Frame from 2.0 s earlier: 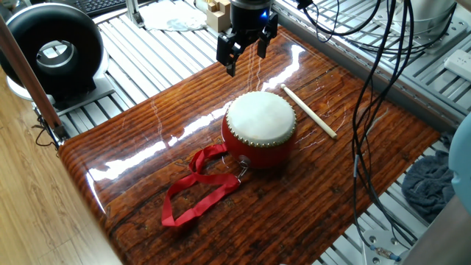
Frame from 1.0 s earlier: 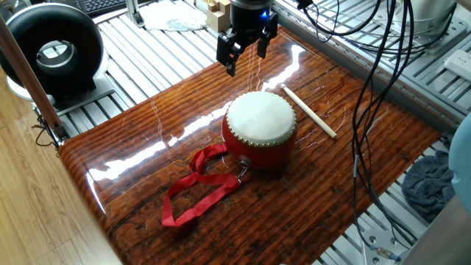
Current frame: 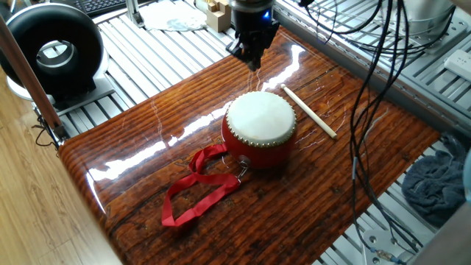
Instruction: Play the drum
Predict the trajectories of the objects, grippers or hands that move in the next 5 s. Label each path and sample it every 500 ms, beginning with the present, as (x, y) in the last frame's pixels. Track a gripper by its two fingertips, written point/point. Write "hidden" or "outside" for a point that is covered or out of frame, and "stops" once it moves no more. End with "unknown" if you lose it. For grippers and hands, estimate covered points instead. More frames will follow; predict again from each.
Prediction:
gripper: (254, 69)/(254, 68) (267, 58)/(267, 57) (277, 63)/(277, 62) (284, 67)/(284, 67) (286, 69)/(286, 69) (286, 70)/(286, 70) (289, 70)/(290, 70) (297, 66)/(298, 65) (308, 66)/(310, 64) (305, 78)/(312, 73) (301, 89)/(310, 84)

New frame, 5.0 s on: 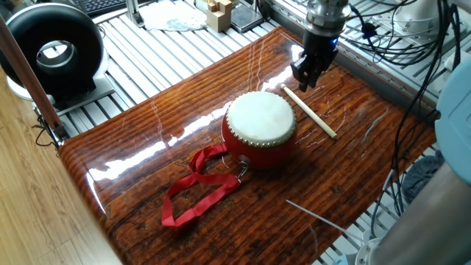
gripper: (301, 90)/(310, 86) (302, 95)/(310, 91) (299, 98)/(307, 95) (297, 97)/(304, 94) (296, 95)/(304, 92) (296, 96)/(304, 92) (300, 105)/(308, 101) (303, 111)/(310, 107) (303, 113)/(309, 110) (304, 115)/(310, 111) (307, 115)/(314, 110)

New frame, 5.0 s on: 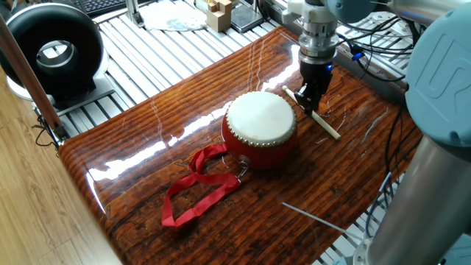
wooden drumstick: (311, 113) (309, 115) (309, 115) (309, 115) (309, 114) (309, 113) (306, 109) (304, 103) (300, 96) (283, 87) (277, 83)
gripper: (307, 115)/(314, 109) (308, 116)/(312, 113) (307, 117)/(312, 113) (306, 117)/(313, 113) (307, 118)/(310, 115) (309, 115)/(309, 115) (307, 112)/(307, 112) (306, 107)/(306, 106) (303, 101)/(304, 101) (288, 92)/(288, 92) (277, 88)/(277, 87)

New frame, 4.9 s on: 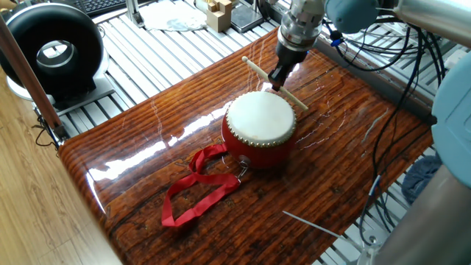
wooden drumstick: (275, 83) (286, 81) (296, 79) (306, 77) (309, 78) (309, 79) (309, 80) (307, 85) (308, 87) (312, 78) (308, 89)
gripper: (277, 88)/(277, 87) (287, 85)/(288, 84) (301, 82)/(301, 82) (308, 80)/(308, 80) (312, 81)/(312, 80) (310, 82)/(310, 82) (312, 82)/(312, 81) (309, 89)/(309, 89) (313, 87)/(313, 87) (315, 79)/(314, 79) (310, 91)/(310, 91)

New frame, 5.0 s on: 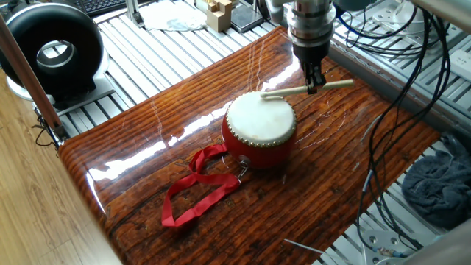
wooden drumstick: (308, 89) (304, 92) (300, 95) (302, 92) (312, 84) (321, 76) (316, 80) (311, 84) (311, 86) (315, 87) (317, 87)
gripper: (311, 90)/(311, 90) (309, 96)/(309, 96) (306, 97)/(306, 97) (299, 98)/(299, 98) (303, 96)/(302, 96) (322, 79)/(322, 79) (319, 83)/(319, 82) (308, 89)/(308, 88) (314, 88)/(314, 88) (318, 88)/(318, 88) (318, 89)/(318, 88)

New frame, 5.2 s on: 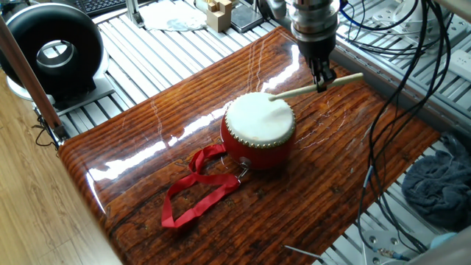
wooden drumstick: (317, 87) (317, 86) (316, 85) (315, 85) (305, 75) (298, 66) (301, 73) (304, 81) (307, 90) (309, 99) (305, 104)
gripper: (320, 88)/(319, 88) (316, 95)/(316, 95) (319, 92)/(319, 92) (318, 86)/(318, 86) (309, 78)/(308, 78) (301, 70)/(301, 69) (299, 75)/(299, 75) (302, 82)/(302, 82) (309, 94)/(309, 94) (310, 102)/(311, 102) (304, 108)/(304, 107)

